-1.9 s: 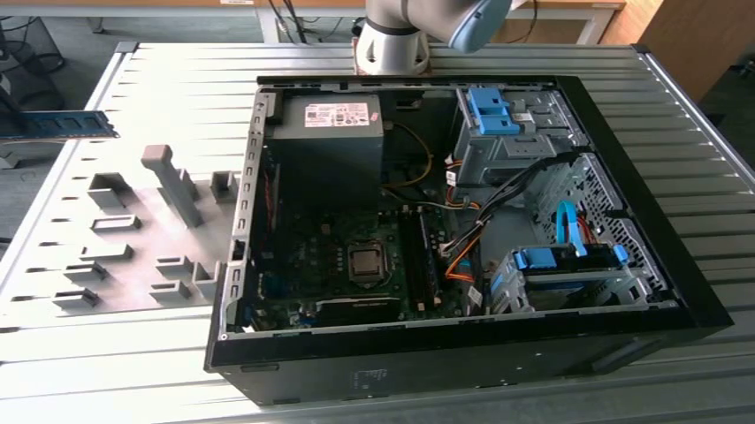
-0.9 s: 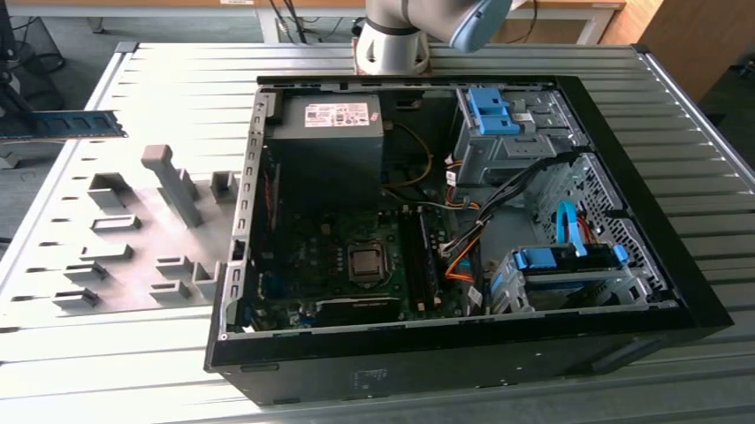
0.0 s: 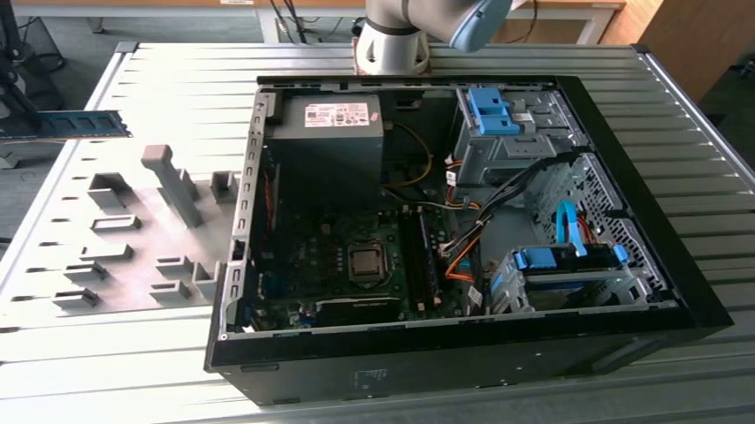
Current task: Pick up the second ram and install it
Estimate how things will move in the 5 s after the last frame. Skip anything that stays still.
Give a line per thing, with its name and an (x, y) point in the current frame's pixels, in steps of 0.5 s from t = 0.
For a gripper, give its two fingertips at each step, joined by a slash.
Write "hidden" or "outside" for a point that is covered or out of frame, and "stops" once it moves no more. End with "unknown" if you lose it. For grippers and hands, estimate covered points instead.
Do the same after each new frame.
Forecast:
blue RAM stick: (31, 125) (35, 125) (40, 125) (46, 125) (51, 124) (56, 124) (60, 124) (63, 124) (66, 124) (70, 124) (74, 124)
gripper: (32, 134)/(29, 138) (35, 134)/(33, 138) (42, 134)/(40, 138) (48, 134)/(46, 138) (54, 134)/(52, 138) (60, 134)/(58, 137) (62, 134)/(60, 137) (64, 134)/(62, 137) (66, 134)/(64, 137) (70, 133)/(68, 137) (74, 133)/(72, 137)

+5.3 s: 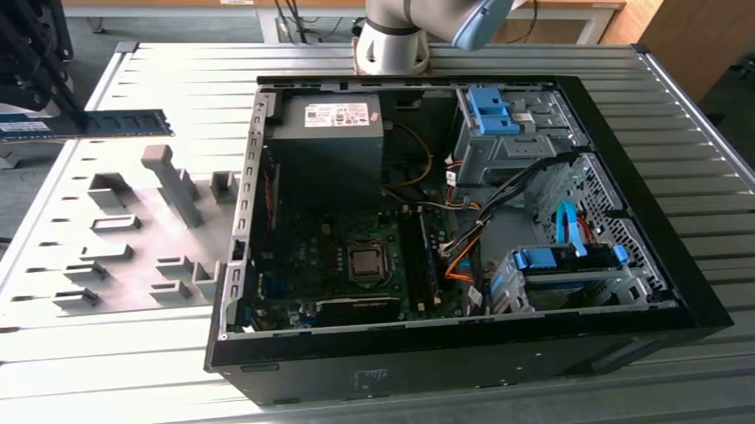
blue RAM stick: (77, 124) (83, 124) (89, 124) (97, 124) (104, 124) (111, 124) (118, 124) (125, 123) (132, 122) (139, 122) (146, 122)
gripper: (77, 133)/(75, 137) (82, 133)/(80, 137) (88, 133)/(86, 137) (96, 133)/(94, 137) (103, 133)/(101, 136) (109, 133)/(108, 136) (116, 132)/(114, 136) (122, 132)/(120, 136) (128, 132)/(127, 136) (135, 132)/(134, 136) (142, 132)/(140, 135)

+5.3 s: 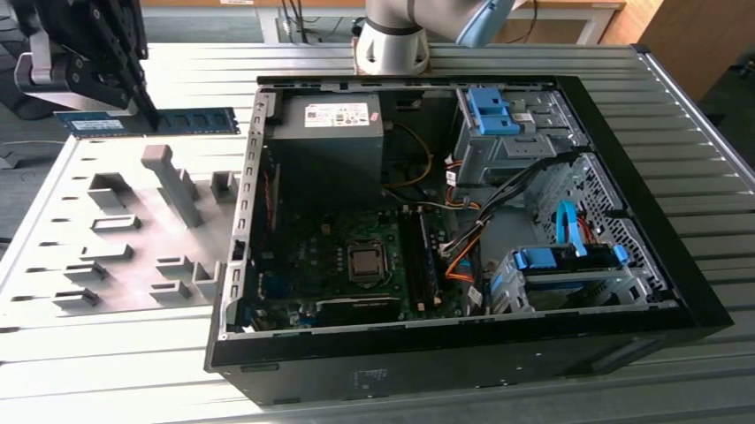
blue RAM stick: (150, 122) (155, 122) (161, 122) (169, 122) (177, 121) (186, 121) (194, 121) (205, 121) (216, 121) (227, 121) (229, 121)
gripper: (146, 132)/(144, 135) (152, 132)/(151, 135) (158, 131)/(157, 135) (165, 131)/(163, 135) (173, 131)/(172, 135) (182, 131)/(181, 134) (191, 131)/(190, 134) (201, 130)/(200, 134) (211, 130)/(211, 134) (222, 130)/(221, 133) (224, 130)/(223, 133)

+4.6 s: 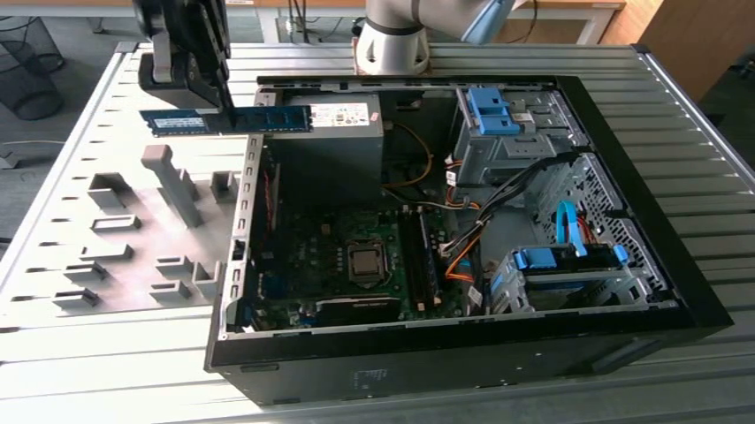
blue RAM stick: (229, 121) (229, 121) (230, 121) (233, 121) (240, 120) (252, 120) (264, 120) (275, 120) (285, 119) (297, 119) (306, 119)
gripper: (223, 130)/(222, 133) (224, 130)/(223, 133) (224, 130)/(223, 133) (227, 130)/(226, 133) (235, 130)/(234, 133) (245, 129)/(244, 133) (256, 129)/(255, 133) (267, 129)/(266, 132) (278, 128)/(278, 132) (290, 128)/(289, 132) (301, 128)/(301, 131)

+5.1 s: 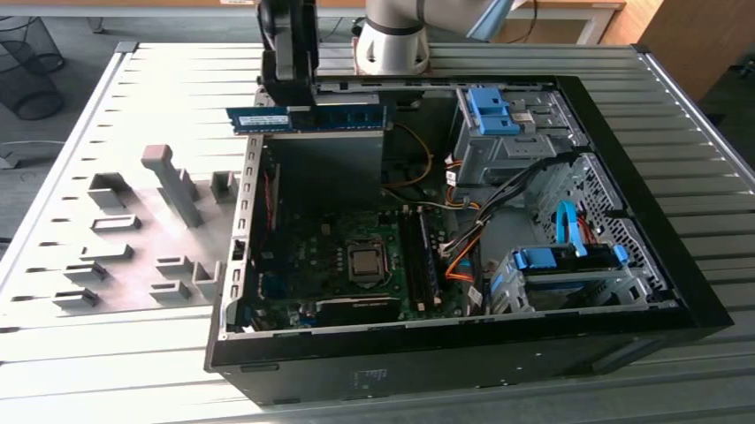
blue RAM stick: (308, 119) (325, 119) (343, 118) (367, 117) (391, 117) (415, 117) (420, 117) stops
gripper: (303, 128)/(303, 131) (316, 127)/(316, 131) (337, 127)/(337, 130) (361, 126)/(361, 130) (386, 126)/(386, 129) (410, 125)/(411, 128) stops

